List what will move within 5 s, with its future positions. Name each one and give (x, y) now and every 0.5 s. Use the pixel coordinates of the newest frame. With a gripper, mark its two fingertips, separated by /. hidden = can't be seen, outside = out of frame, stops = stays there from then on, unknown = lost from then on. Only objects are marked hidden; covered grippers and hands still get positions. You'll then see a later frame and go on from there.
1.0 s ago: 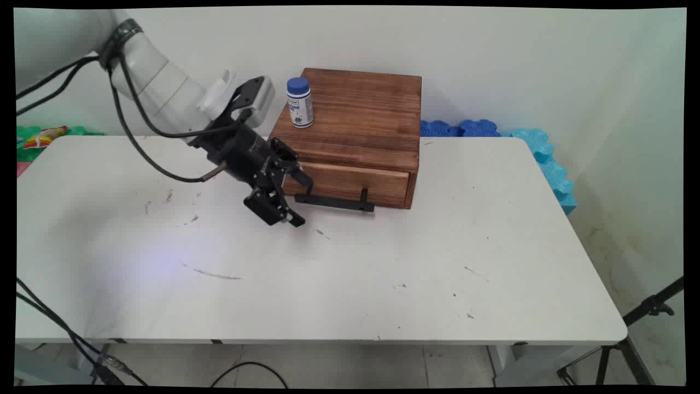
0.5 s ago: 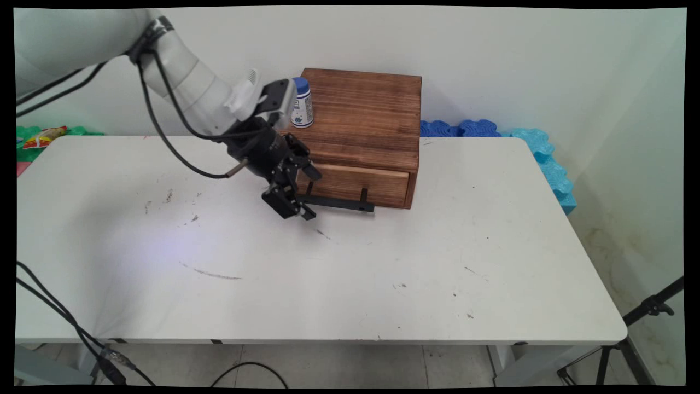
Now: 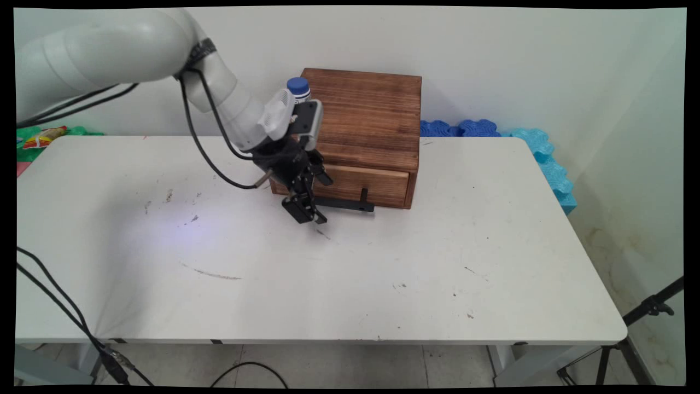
wooden drawer with black handle: (340, 184) (340, 184) (340, 184) (340, 184) (339, 188) (338, 192) (336, 200) (333, 208) (331, 216) (329, 222) (327, 228)
blue rectangular package: hidden hidden hidden hidden hidden (342, 174) (340, 181) (338, 193) (336, 204) (334, 213) (332, 223)
green and orange snack packet: hidden hidden hidden hidden hidden hidden hidden (357, 168) (355, 175) (354, 183) (352, 192)
black robot gripper: (330, 183)/(325, 221) (338, 191)/(333, 228) (340, 198)/(335, 233) (341, 203)/(337, 237) (340, 211)/(335, 247) (338, 220)/(333, 260) (334, 235)/(329, 277) (330, 250)/(325, 294) (326, 264)/(319, 311) (322, 277)/(313, 326) (319, 290)/(308, 341)

